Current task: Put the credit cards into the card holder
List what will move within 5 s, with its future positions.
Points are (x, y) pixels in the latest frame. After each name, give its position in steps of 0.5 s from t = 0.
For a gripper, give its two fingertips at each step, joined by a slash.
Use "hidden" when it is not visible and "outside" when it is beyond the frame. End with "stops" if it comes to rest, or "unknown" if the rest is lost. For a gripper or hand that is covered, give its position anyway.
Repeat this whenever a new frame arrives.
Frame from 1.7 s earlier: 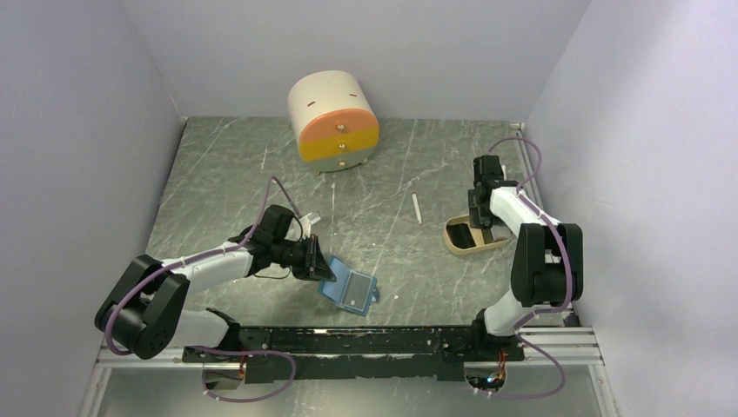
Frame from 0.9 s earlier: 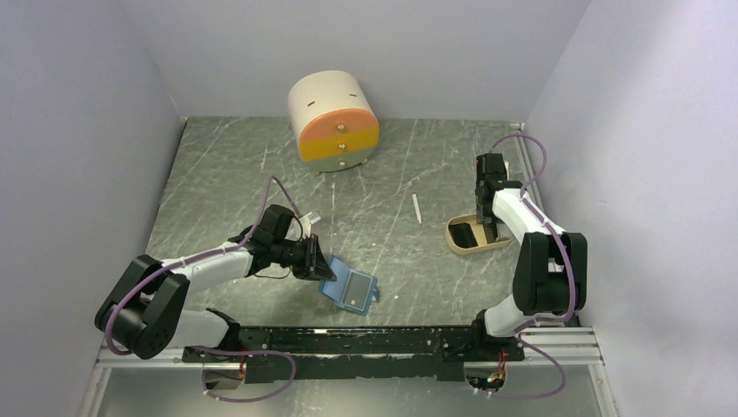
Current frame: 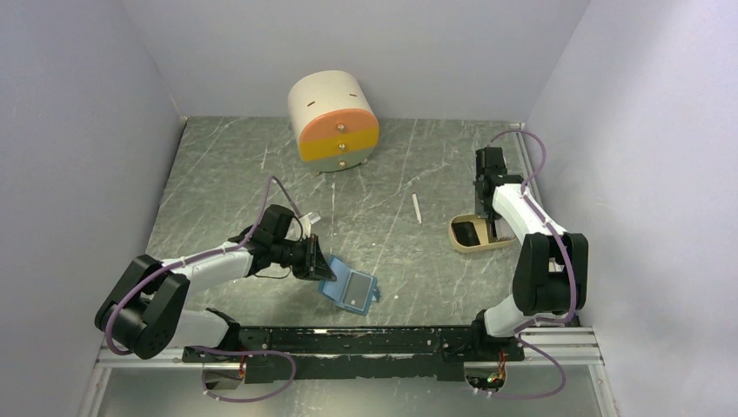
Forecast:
black credit card: (491, 230) (489, 230) (487, 229) (486, 232) (485, 232) (483, 232) (481, 231) (482, 231) (481, 229) (474, 221) (454, 205)
robot's left gripper: (334, 278)/(335, 278) (335, 278)/(335, 278) (334, 278)/(335, 278) (334, 279)/(335, 278) (334, 279)/(335, 278) (334, 279)/(335, 279) (334, 279)/(335, 279) (334, 279)/(335, 279) (334, 279)/(335, 279) (335, 275)/(336, 275) (341, 264)/(341, 264)
robot's right gripper: (491, 218)/(492, 218) (493, 220)/(494, 220) (485, 216)/(511, 216) (489, 223)/(515, 221) (497, 221)/(511, 220) (501, 219)/(506, 219) (491, 224)/(512, 222) (500, 224)/(508, 223) (502, 222)/(505, 222) (481, 223)/(481, 223) (460, 204)/(460, 204)

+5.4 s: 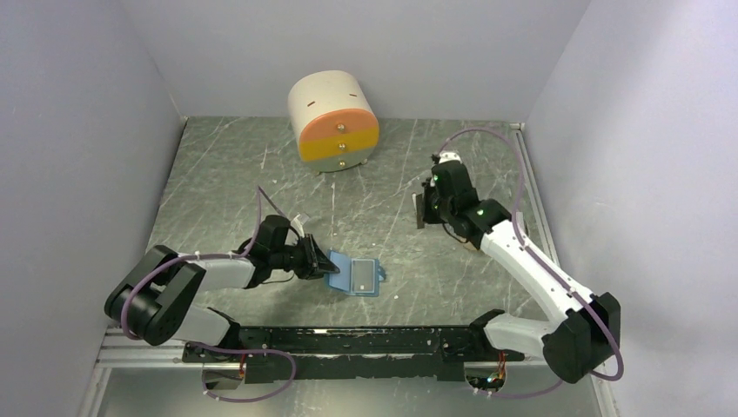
blue card holder: (354, 274) (349, 277) (345, 279) stops
black credit card: (420, 211) (377, 243) (354, 259) (352, 265) (349, 272) (348, 275) (350, 278) stops
robot's left gripper: (337, 271)/(338, 270) (329, 273)/(331, 272) (323, 277)/(327, 275) (321, 280)/(325, 278) (321, 282)/(323, 281) (321, 283)/(321, 283) (326, 282)/(327, 281) (325, 284)/(328, 282) stops
robot's right gripper: (422, 210)/(422, 210) (367, 246)/(367, 246) (356, 257)/(356, 257) (355, 265)/(355, 265) (351, 271)/(351, 271) (348, 274)/(348, 274) (353, 277)/(354, 277) (351, 276)/(351, 276) (349, 276)/(352, 278) (347, 275)/(355, 278) (353, 278)/(354, 279)

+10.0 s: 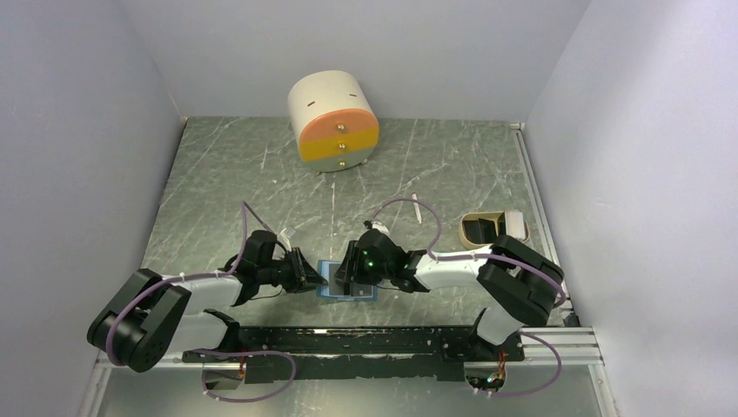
robot's left gripper: (325, 283)/(327, 282) (325, 280)/(328, 278) (325, 279)/(328, 277) (327, 278)/(327, 278) (330, 277)/(330, 277) (334, 278)/(334, 278) (338, 279)/(338, 279) (332, 274)/(333, 274) (332, 280)/(334, 279) (337, 280)/(340, 278) (338, 277)/(341, 276)
robot's right gripper: (336, 276)/(349, 278) (337, 281)/(345, 283) (341, 284)/(345, 285) (343, 283)/(345, 284) (345, 282)/(347, 283) (346, 282)/(348, 283) (346, 283)/(348, 284) (350, 282)/(352, 282) stops

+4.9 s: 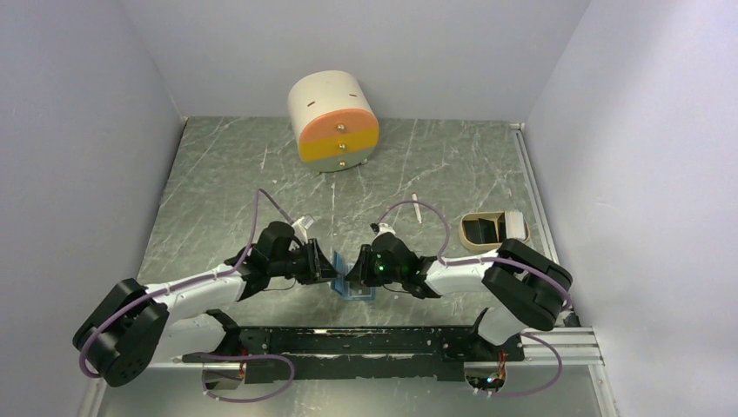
robot's left gripper: (338, 277)/(341, 275) (343, 276)/(344, 276) (337, 273)/(337, 273) (353, 271)/(353, 271) (346, 271)/(346, 271) (338, 274)/(339, 274) (339, 277)/(340, 277) stops
robot's right gripper: (348, 277)/(352, 277) (348, 276)/(353, 276) (357, 271)/(362, 271) (357, 272)/(361, 272) (371, 265)/(382, 265) (409, 205)/(431, 207) (484, 195)/(509, 198) (495, 214)/(520, 214) (502, 225)/(523, 224) (508, 224)/(518, 223) (509, 221)/(512, 221)

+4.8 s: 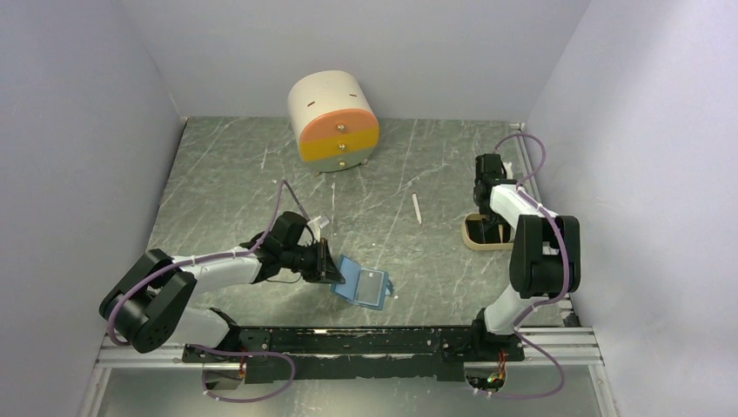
black credit card: (370, 288) (370, 288) (372, 284) (377, 274) (376, 276) stops
black credit card: (491, 230) (492, 228) (486, 207) (454, 192) (404, 228) (370, 258) (370, 268) (367, 270) (364, 273) stops
robot's right gripper: (509, 223)/(514, 223) (506, 221)/(507, 220) (499, 217)/(499, 217) (455, 188)/(455, 188) (385, 223)/(385, 223) (370, 251)/(370, 251) (372, 261)/(372, 261) (368, 263)/(368, 263) (366, 268)/(366, 268) (362, 272)/(362, 272) (357, 268)/(360, 270)

